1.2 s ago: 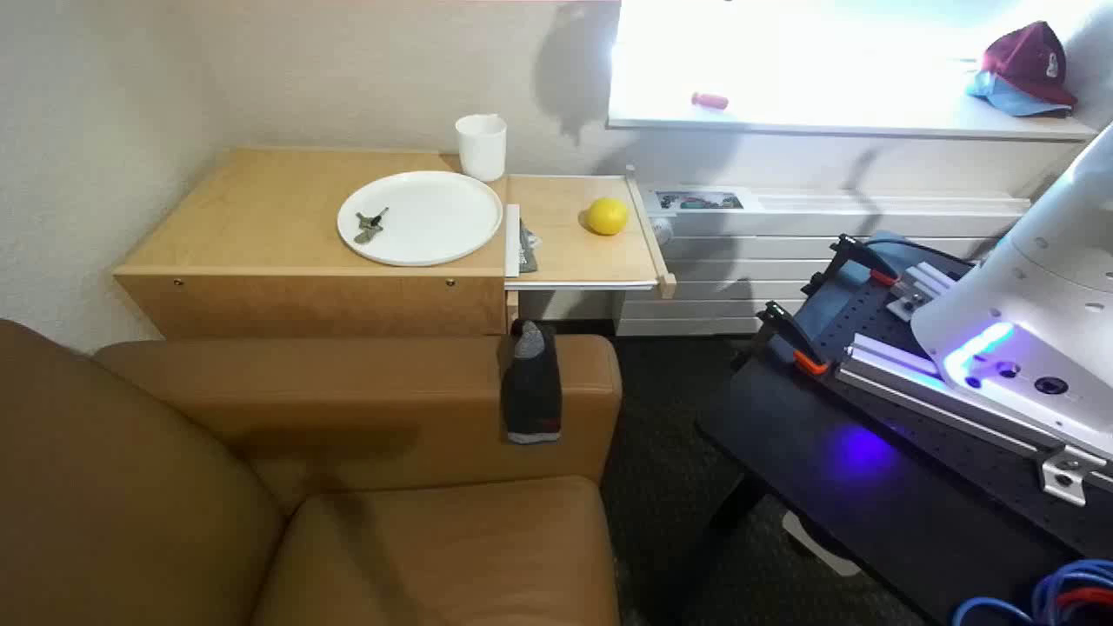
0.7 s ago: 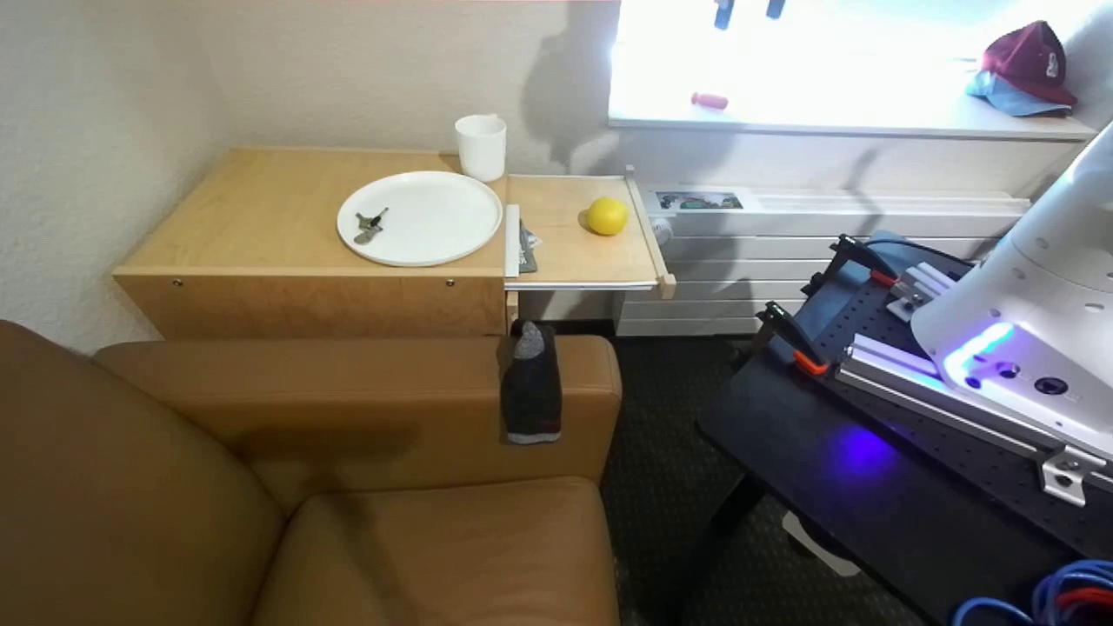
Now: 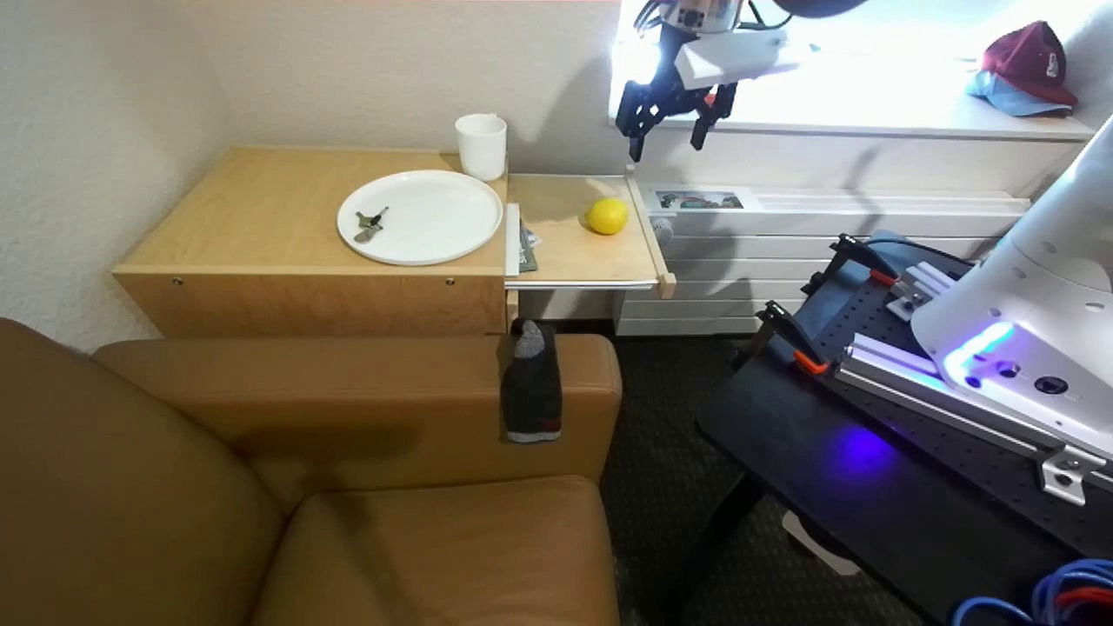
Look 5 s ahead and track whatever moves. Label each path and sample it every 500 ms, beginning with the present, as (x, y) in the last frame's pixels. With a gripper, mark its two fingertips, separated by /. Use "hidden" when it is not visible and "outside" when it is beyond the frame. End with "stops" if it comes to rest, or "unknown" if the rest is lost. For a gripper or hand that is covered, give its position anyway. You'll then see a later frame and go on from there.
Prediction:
yellow lemon: (607, 216) (607, 216) (607, 216) (607, 216) (608, 216) (609, 217) (610, 216) (593, 199) (546, 151) (520, 148) (473, 167)
gripper: (690, 145)/(635, 156) (678, 170)/(622, 173) (667, 191)/(612, 186) (638, 205)/(594, 190) (625, 230)/(585, 214) (629, 227)/(590, 211) (626, 224)/(594, 210) (618, 222)/(585, 210) (564, 163)/(521, 147) (553, 160)/(508, 142) (483, 184)/(441, 162)

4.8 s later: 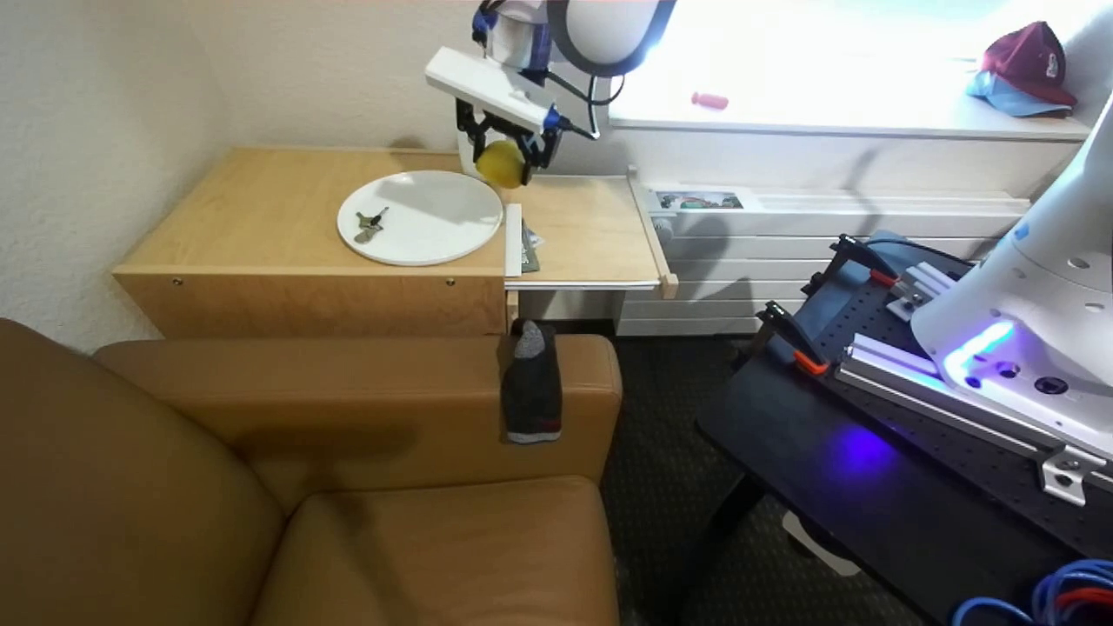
yellow lemon: (501, 163) (431, 172) (428, 181) (428, 189) (431, 204) stops
light wooden drawer: (588, 231) (588, 231) (588, 231) (588, 231) (588, 231) (588, 231) (588, 231) (588, 231) (588, 231) (580, 231) (565, 231)
gripper: (523, 179)/(480, 160) (449, 191)/(409, 165) (444, 202)/(412, 174) (433, 209)/(416, 178) (432, 223)/(421, 191) (448, 222)/(435, 186) (472, 168)/(456, 133) (589, 193)/(576, 173) (679, 226)/(676, 209) (680, 234)/(692, 211) (649, 245)/(677, 228)

